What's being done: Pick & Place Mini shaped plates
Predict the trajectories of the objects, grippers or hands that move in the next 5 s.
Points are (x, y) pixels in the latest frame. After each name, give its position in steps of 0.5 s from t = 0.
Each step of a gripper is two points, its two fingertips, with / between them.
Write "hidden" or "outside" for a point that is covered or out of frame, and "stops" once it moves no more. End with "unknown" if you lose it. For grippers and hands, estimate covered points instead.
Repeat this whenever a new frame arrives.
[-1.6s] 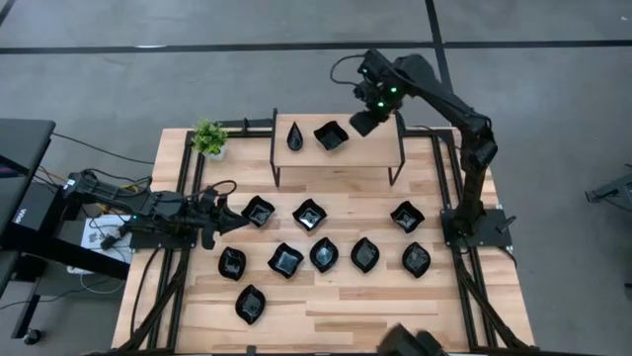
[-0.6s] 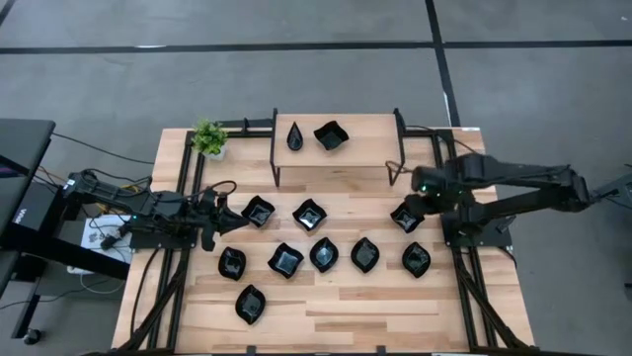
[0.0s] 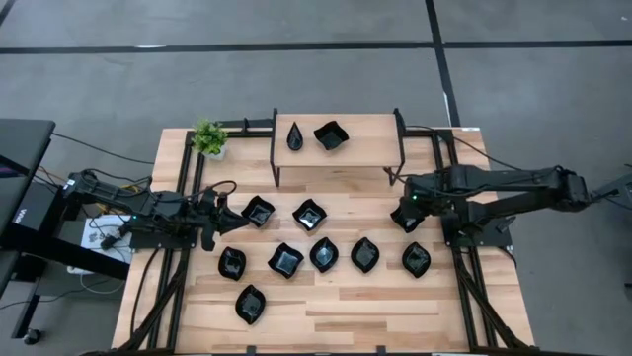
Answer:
robot's right gripper: (420, 211)/(424, 211) (411, 225)/(416, 225) (413, 229)/(418, 231) (413, 223)/(418, 225) (409, 225)/(413, 227) (412, 231)/(416, 233) (405, 227)/(410, 229) (410, 222)/(415, 224) (412, 220)/(416, 222) (416, 211)/(420, 214) (414, 211)/(418, 214)

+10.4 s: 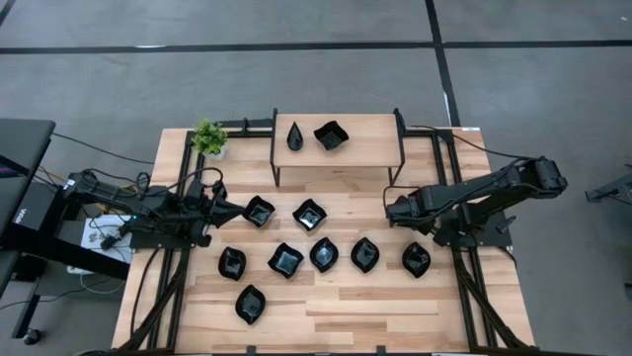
black square mini bowl: (405, 214) (405, 214) (404, 213) (403, 212) (392, 212) (374, 190) (353, 154) (332, 118) (332, 119) (331, 122) (332, 125)
robot's right gripper: (416, 227)/(416, 227) (415, 225)/(415, 225) (420, 221)/(420, 221) (415, 220)/(415, 220) (408, 224)/(408, 224) (387, 199)/(387, 199) (355, 155)/(355, 155) (336, 137)/(336, 137) stops

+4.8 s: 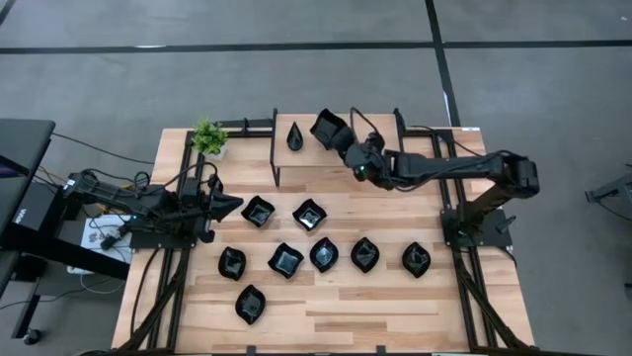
black square mini bowl: (328, 127) (337, 123) (344, 123) (337, 129) (330, 129) (331, 129) (331, 131) (330, 133) stops
robot's right gripper: (336, 143)/(336, 143) (346, 128)/(346, 128) (362, 127)/(362, 127) (349, 120)/(349, 120) (345, 125)/(345, 125) (346, 125)/(346, 125) (345, 128)/(345, 128) (345, 129)/(345, 129) (343, 132)/(343, 132) (342, 131)/(345, 130) (355, 135)/(360, 132)

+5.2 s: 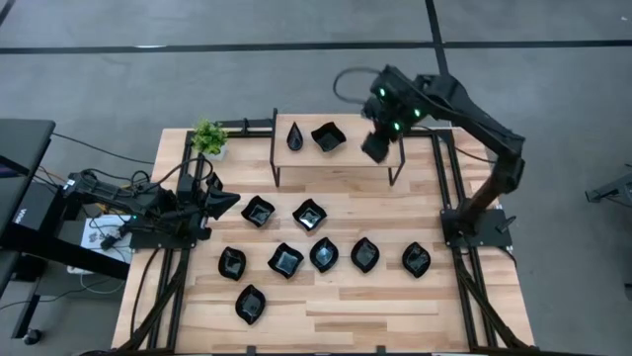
robot's left gripper: (241, 197)/(240, 198) (240, 197)/(240, 198) (241, 198)/(240, 199) (260, 211)/(260, 211) (250, 201)/(250, 201) (250, 196)/(251, 196) (244, 200)/(251, 205) stops
robot's right gripper: (361, 150)/(364, 145) (373, 196)/(375, 190) (382, 202)/(382, 197) (390, 211)/(387, 205) (388, 214)/(386, 208) (388, 213)/(386, 208) (386, 215)/(385, 209) (385, 214)/(384, 209) (412, 205)/(408, 200) (406, 219)/(403, 213) (406, 220)/(402, 214)

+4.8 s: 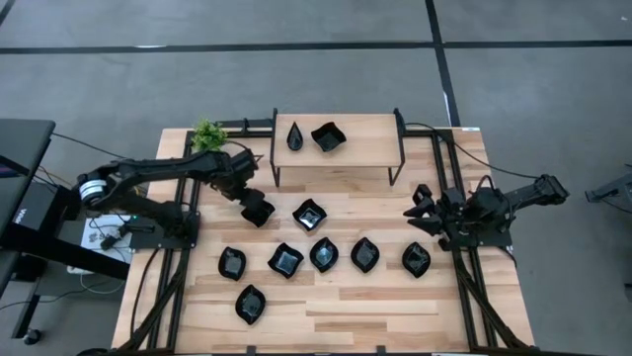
black square mini bowl: (258, 211) (258, 211) (258, 211) (258, 212) (275, 201) (292, 187) (305, 159) (319, 131) (327, 118) (327, 126) (327, 127)
robot's left gripper: (244, 200)/(251, 204) (245, 203)/(252, 207) (248, 204)/(251, 205) (250, 204)/(251, 204) (255, 197)/(255, 197) (289, 178)/(289, 178) (316, 133)/(316, 133) (315, 104)/(315, 104) (320, 115)/(320, 115) stops

